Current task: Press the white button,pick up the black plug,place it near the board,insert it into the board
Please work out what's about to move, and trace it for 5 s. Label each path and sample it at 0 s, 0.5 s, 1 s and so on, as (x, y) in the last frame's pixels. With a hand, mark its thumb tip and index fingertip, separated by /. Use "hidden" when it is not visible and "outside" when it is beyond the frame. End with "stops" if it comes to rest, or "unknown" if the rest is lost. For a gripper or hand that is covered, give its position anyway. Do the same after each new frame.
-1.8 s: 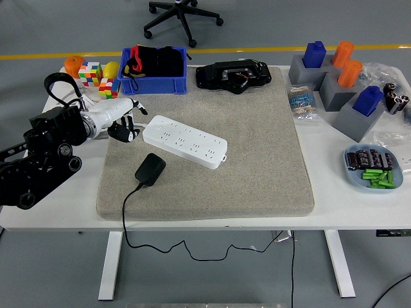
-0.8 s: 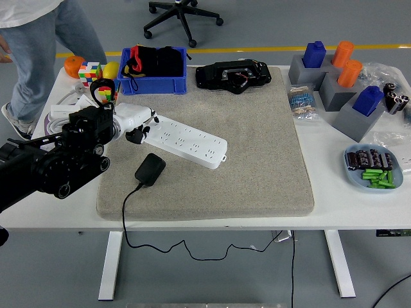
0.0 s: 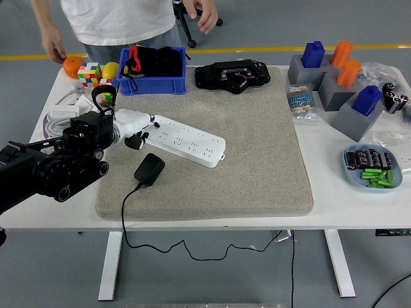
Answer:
black plug: (150, 169) (150, 169) (150, 169) (150, 169) (150, 169) (150, 169) (147, 168) (149, 152) (154, 134) (155, 131) (155, 136)
white and black robot hand: (148, 133)/(159, 126) (157, 117)/(168, 107) (168, 163)/(165, 124) (172, 168)/(154, 134) (171, 176)/(156, 142) (162, 184)/(153, 148) (155, 182)/(152, 151) (158, 165)/(154, 136) (163, 146)/(157, 118) (164, 144)/(158, 116) (165, 148)/(159, 120)
human hand on the left: (65, 57)/(62, 63) (110, 26)/(106, 29) (142, 30)/(137, 35) (138, 33)/(133, 38) (139, 33)/(134, 37) (137, 33)/(133, 37) (137, 34)/(133, 38) stops
human hand on the right: (193, 17)/(200, 26) (167, 116)/(224, 139) (166, 119)/(221, 139) (166, 119)/(222, 139) (166, 119)/(222, 139) (165, 118)/(222, 139) (165, 118)/(222, 139) (165, 118)/(222, 139) (171, 121)/(222, 139) (175, 123)/(222, 139) (176, 123)/(222, 140)

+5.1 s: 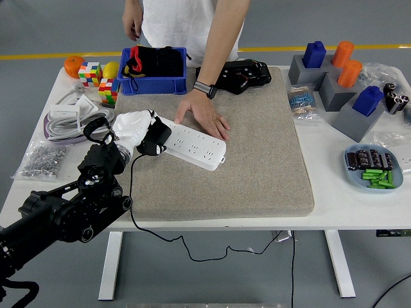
white and black robot hand: (166, 148)/(159, 120) (164, 151)/(158, 123) (165, 152)/(159, 114) (181, 144)/(163, 102) (170, 161)/(146, 127) (169, 160)/(149, 130) (171, 155)/(152, 125) (173, 158)/(154, 129) (173, 151)/(159, 122) (159, 119)/(144, 94) (134, 113)/(117, 93)
human hand on the left: (139, 36)/(135, 40) (124, 31)/(121, 35) (115, 36)/(115, 41) (120, 35)/(119, 39) (125, 35)/(124, 39) (126, 35)/(124, 40) (125, 35)/(123, 41) (126, 37)/(124, 42) (127, 37)/(125, 42) (122, 35)/(120, 39) outside
human hand on the right: (176, 123)/(222, 140) (184, 130)/(218, 145) (184, 131)/(217, 147) (184, 131)/(216, 148) (184, 131)/(216, 148) (184, 131)/(216, 148) (182, 131)/(216, 148) (185, 131)/(217, 148) (184, 132)/(218, 148) (184, 131)/(218, 148) (172, 52)/(178, 65)

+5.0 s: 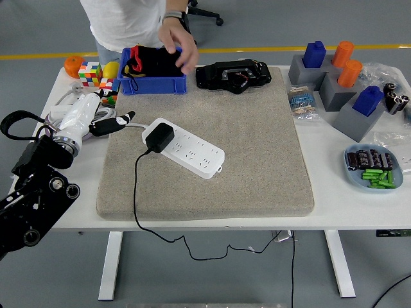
white and black robot hand: (134, 113)/(117, 93) (115, 118)/(98, 101) (94, 119)/(75, 104) (80, 119)/(60, 106) (81, 117)/(61, 104) (82, 115)/(62, 101) (83, 112)/(64, 98) (85, 113)/(66, 99) (87, 112)/(67, 98) stops

